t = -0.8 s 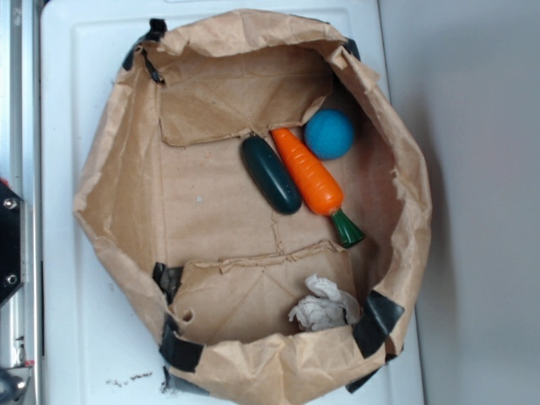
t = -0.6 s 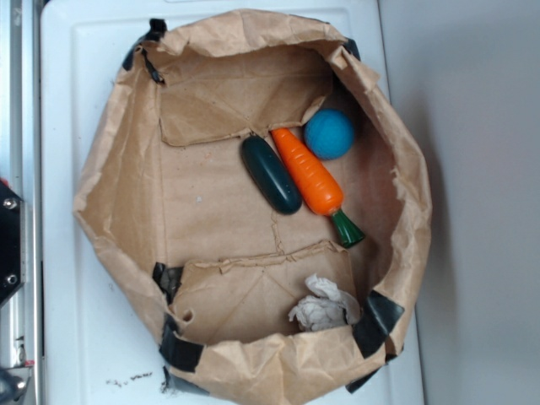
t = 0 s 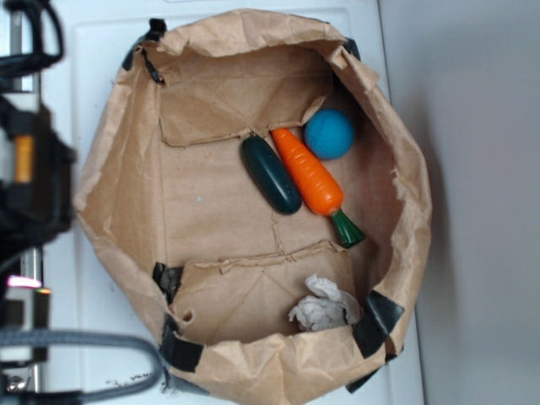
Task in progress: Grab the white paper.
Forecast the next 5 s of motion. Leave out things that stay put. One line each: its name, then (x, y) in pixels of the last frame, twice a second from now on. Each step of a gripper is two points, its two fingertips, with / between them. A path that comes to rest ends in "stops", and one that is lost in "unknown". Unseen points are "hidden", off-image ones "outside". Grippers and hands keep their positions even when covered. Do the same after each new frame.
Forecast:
black robot gripper: outside (161, 91)/(161, 175) (248, 101)/(248, 182) (269, 121)/(269, 198) (245, 143)/(245, 213) (289, 165)/(284, 235) (305, 173)/(287, 240) (298, 184)/(274, 248) (303, 205)/(277, 269) (330, 246)/(307, 305) (333, 272)/(316, 319)

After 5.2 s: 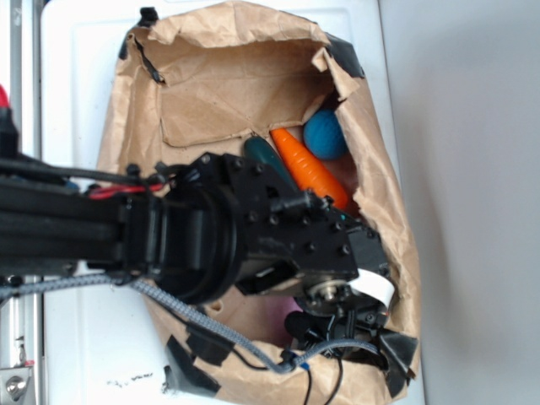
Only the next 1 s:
black robot gripper: (334, 283)/(319, 325) (327, 244)/(315, 279) (319, 205)/(312, 233)

